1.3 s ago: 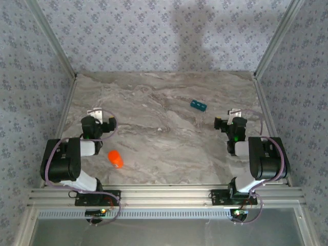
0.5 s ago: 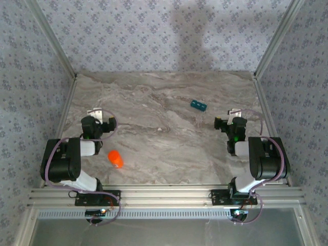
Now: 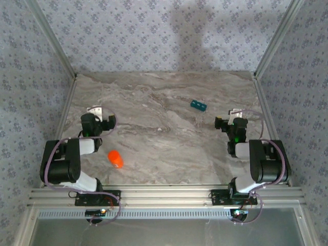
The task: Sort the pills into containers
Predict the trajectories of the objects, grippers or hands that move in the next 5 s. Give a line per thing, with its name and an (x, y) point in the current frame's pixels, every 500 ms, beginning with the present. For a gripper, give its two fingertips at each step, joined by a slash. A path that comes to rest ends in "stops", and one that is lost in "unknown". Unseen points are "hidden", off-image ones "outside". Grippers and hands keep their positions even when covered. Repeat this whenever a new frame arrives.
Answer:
teal pill organizer: (198, 106) (198, 106) (198, 106) (198, 106) (198, 106) (198, 106) (195, 108) (191, 111) stops
robot's left gripper: (95, 116)/(112, 115) (90, 110)/(108, 108) (89, 97)/(107, 95) (104, 93)/(121, 90) (126, 95)/(142, 93) (139, 97)/(155, 97) (143, 100)/(159, 100) stops
robot's right gripper: (220, 117)/(237, 118) (226, 105)/(245, 109) (229, 97)/(244, 106) (212, 90)/(226, 97) (198, 86)/(210, 92) (194, 95)/(204, 101) (190, 102)/(200, 107) (182, 111)/(192, 115) (181, 107)/(193, 110) (184, 112)/(194, 114) (186, 113)/(195, 115)

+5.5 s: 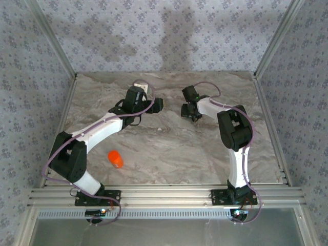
teal pill organizer: (190, 112) (190, 112) (190, 112) (190, 112) (190, 112) (190, 112) (191, 112) (187, 110) (183, 117) (179, 120) (176, 120)
robot's left gripper: (144, 101)/(160, 102) (144, 102)/(160, 102) (144, 102)/(161, 102) (145, 103)/(161, 103) (145, 103)/(161, 103) (145, 103)/(161, 103) (145, 103)/(161, 103) (147, 105)/(161, 101) (147, 107)/(161, 102) (155, 106)/(167, 100) (162, 107)/(172, 99)
robot's right gripper: (185, 113)/(195, 114) (186, 113)/(194, 114) (185, 113)/(195, 114) (185, 112)/(195, 113) (185, 110)/(195, 111) (185, 112)/(195, 112) (188, 112)/(194, 113) (183, 110)/(190, 110) (180, 122)/(186, 121) (176, 126)/(182, 125) (173, 124)/(178, 122)

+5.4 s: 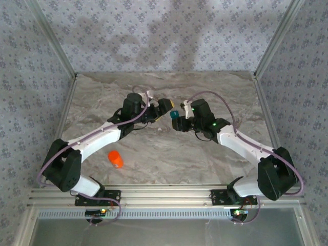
teal pill organizer: (175, 118) (175, 117) (174, 117) (174, 117) (174, 117) (173, 117) (173, 118) (174, 122) (174, 126) (172, 129) (176, 129)
robot's left gripper: (164, 113)/(173, 105) (167, 112)/(176, 104) (170, 113)/(178, 105) (170, 113)/(178, 105) (168, 113)/(177, 105) (169, 112)/(178, 104) (172, 111)/(181, 103) (149, 108)/(160, 98) (147, 111)/(159, 102) stops
robot's right gripper: (173, 123)/(178, 122) (172, 121)/(178, 120) (172, 121)/(177, 120) (171, 121)/(177, 120) (170, 121)/(176, 120) (170, 121)/(175, 120) (169, 122)/(175, 121) (174, 126)/(179, 125) (171, 134)/(177, 132) (169, 136)/(178, 132) (180, 136)/(189, 132)

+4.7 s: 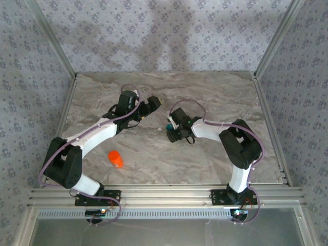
teal pill organizer: (172, 130) (179, 128) (181, 128) (182, 128) (182, 127) (182, 127) (181, 126) (181, 126) stops
robot's left gripper: (148, 112)/(159, 103) (149, 109)/(161, 101) (152, 110)/(167, 107) (156, 119)/(172, 124) (159, 123)/(173, 131) (162, 125)/(176, 133) (162, 119)/(176, 126) (163, 111)/(177, 118) (162, 112)/(176, 118) (160, 102)/(175, 107) (129, 99)/(146, 99)
robot's right gripper: (172, 136)/(180, 132) (184, 134)/(194, 131) (189, 125)/(199, 125) (188, 127)/(197, 127) (186, 126)/(195, 126) (186, 126)/(195, 126) (186, 125)/(194, 126) (185, 125)/(194, 126) (185, 125)/(193, 125) (183, 116)/(192, 116) (162, 120)/(173, 117)

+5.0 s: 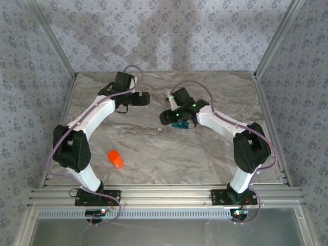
orange pill bottle: (115, 159) (115, 159) (115, 159) (116, 159) (117, 158) (133, 145) (163, 119) (183, 105) (184, 101) (176, 103) (174, 105)
robot's left gripper: (130, 99)/(147, 99) (100, 103)/(116, 97) (92, 106)/(107, 99) (91, 108)/(106, 100) (92, 108)/(106, 100) (97, 105)/(111, 97) (122, 106)/(136, 101) (154, 104)/(166, 108) (167, 106)/(176, 115) (171, 103)/(178, 114) (172, 102)/(178, 112)
robot's right gripper: (163, 120)/(174, 117) (127, 136)/(138, 128) (111, 155)/(121, 142) (107, 158)/(118, 146) (111, 158)/(117, 151) (126, 147)/(132, 141) (158, 114)/(166, 111) (184, 97)/(191, 97) (183, 94)/(189, 95) (174, 96)/(180, 97) (172, 99)/(178, 101)

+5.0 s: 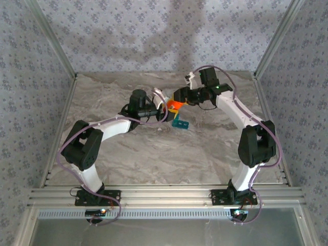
robot's right gripper: (172, 99)/(178, 101) (172, 98)/(177, 100) (172, 99)/(177, 101) (171, 99)/(177, 102) (180, 92)/(187, 97) (188, 89)/(196, 97) (180, 90)/(187, 98) (176, 91)/(182, 97) (177, 91)/(181, 94) (187, 85)/(191, 91) (182, 86)/(189, 95)

